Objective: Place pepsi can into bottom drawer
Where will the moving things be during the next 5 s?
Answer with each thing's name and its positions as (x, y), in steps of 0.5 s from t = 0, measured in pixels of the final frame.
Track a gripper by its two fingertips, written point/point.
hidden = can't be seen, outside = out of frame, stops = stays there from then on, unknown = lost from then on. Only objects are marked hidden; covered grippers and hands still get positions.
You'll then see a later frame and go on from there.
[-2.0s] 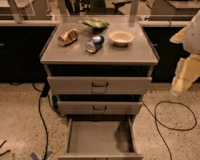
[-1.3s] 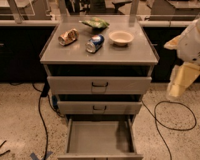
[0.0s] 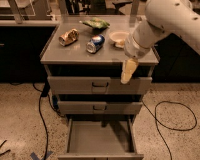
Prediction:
blue pepsi can: (95, 43) (95, 43) (95, 43) (95, 43) (95, 43) (95, 43) (95, 43) (95, 43) (95, 43) (92, 42) (91, 42)
robot gripper with yellow fingers: (116, 45)/(124, 82) (105, 37)/(113, 72) (98, 35)/(109, 68) (95, 34)/(108, 65) (90, 31)/(107, 61) (86, 29)/(104, 57) (82, 26)/(101, 55) (82, 27)/(100, 55) (83, 30)/(98, 54) (85, 36)/(94, 50) (85, 37)/(92, 49)

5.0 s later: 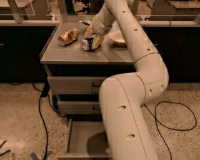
blue pepsi can: (91, 42) (90, 41) (88, 39) (85, 34) (82, 30) (81, 29) (83, 30) (89, 36) (100, 47) (106, 55) (108, 64)
robot gripper with yellow fingers: (85, 37)/(92, 49) (84, 36)/(91, 48) (82, 34)/(89, 47) (79, 28)/(87, 41) (75, 22)/(84, 37) (74, 21)/(84, 36) (76, 22)/(86, 38) (82, 27)/(90, 46) (93, 38)/(100, 58) (101, 45)/(105, 67) (104, 52)/(107, 75)

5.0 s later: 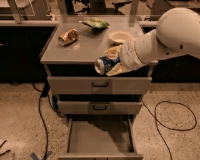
blue pepsi can: (108, 64) (107, 68) (107, 76) (110, 85) (112, 98) (114, 110) (114, 122) (113, 129) (111, 132) (110, 133) (109, 134)
robot gripper with yellow fingers: (104, 52)/(107, 75) (102, 58)/(105, 80) (102, 66)/(106, 86) (104, 76)/(108, 96) (108, 89)/(111, 108) (110, 102)/(113, 120) (111, 114)/(114, 131) (110, 122)/(113, 138) (108, 125)/(111, 141) (107, 126)/(109, 142) (106, 128)/(108, 142)

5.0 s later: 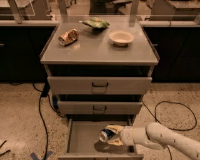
blue pepsi can: (109, 134) (106, 134) (104, 135) (102, 135) (100, 137) (99, 138) (98, 138) (99, 138) stops
robot gripper with yellow fingers: (106, 128)/(108, 142) (104, 128)/(106, 142) (102, 129)/(104, 142) (100, 130)/(102, 143) (97, 131)/(100, 144) (96, 132)/(99, 144) (95, 132)/(98, 144) (95, 133)/(98, 144) (95, 133)/(98, 144) (95, 134)/(99, 144) (96, 134)/(99, 145)

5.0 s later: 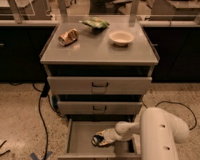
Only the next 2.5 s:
robot gripper with yellow fingers: (96, 134)/(99, 145) (97, 135)/(100, 146) (98, 136)/(101, 147) (98, 136)/(102, 147) (98, 137)/(102, 147) (98, 136)/(103, 150)

